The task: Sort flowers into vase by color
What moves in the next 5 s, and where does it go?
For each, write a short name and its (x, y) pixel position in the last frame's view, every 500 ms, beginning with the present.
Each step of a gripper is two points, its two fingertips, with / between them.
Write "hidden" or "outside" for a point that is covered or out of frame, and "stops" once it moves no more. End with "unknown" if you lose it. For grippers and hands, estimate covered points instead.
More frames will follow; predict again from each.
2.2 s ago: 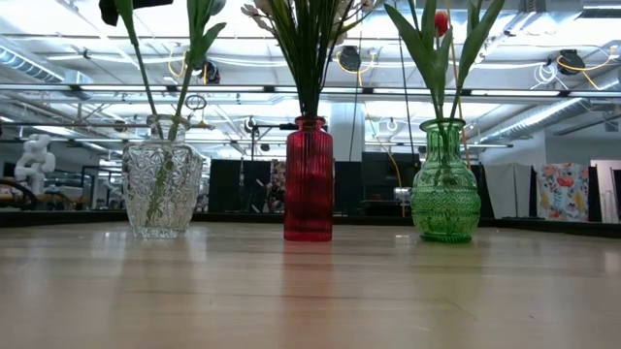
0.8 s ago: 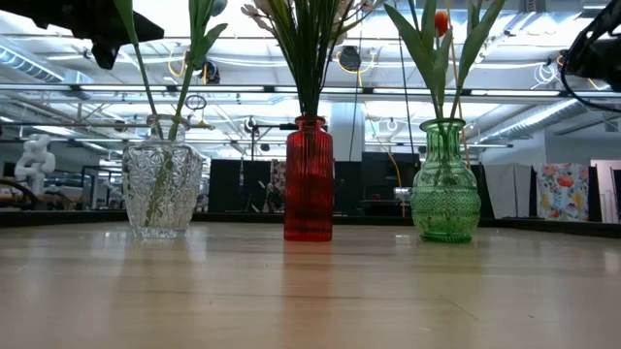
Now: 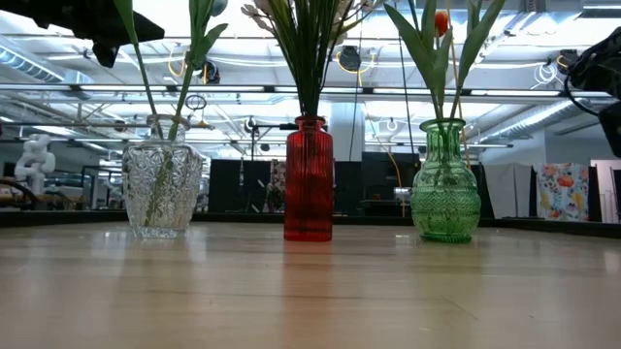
robot's left gripper: (165, 35)/(165, 34) (165, 35)/(165, 34) (171, 44)/(170, 43) (166, 74)/(165, 74) (151, 80)/(150, 79) (146, 76)/(146, 75) (146, 76)/(146, 76) (146, 77)/(146, 77) stops
robot's right gripper: outside (559, 105)/(559, 105) (502, 116)/(502, 116) (487, 122)/(487, 122) (482, 113)/(482, 113) (487, 96)/(487, 96) (487, 94)/(487, 94) (481, 98)/(481, 98) (487, 87)/(487, 87) stops

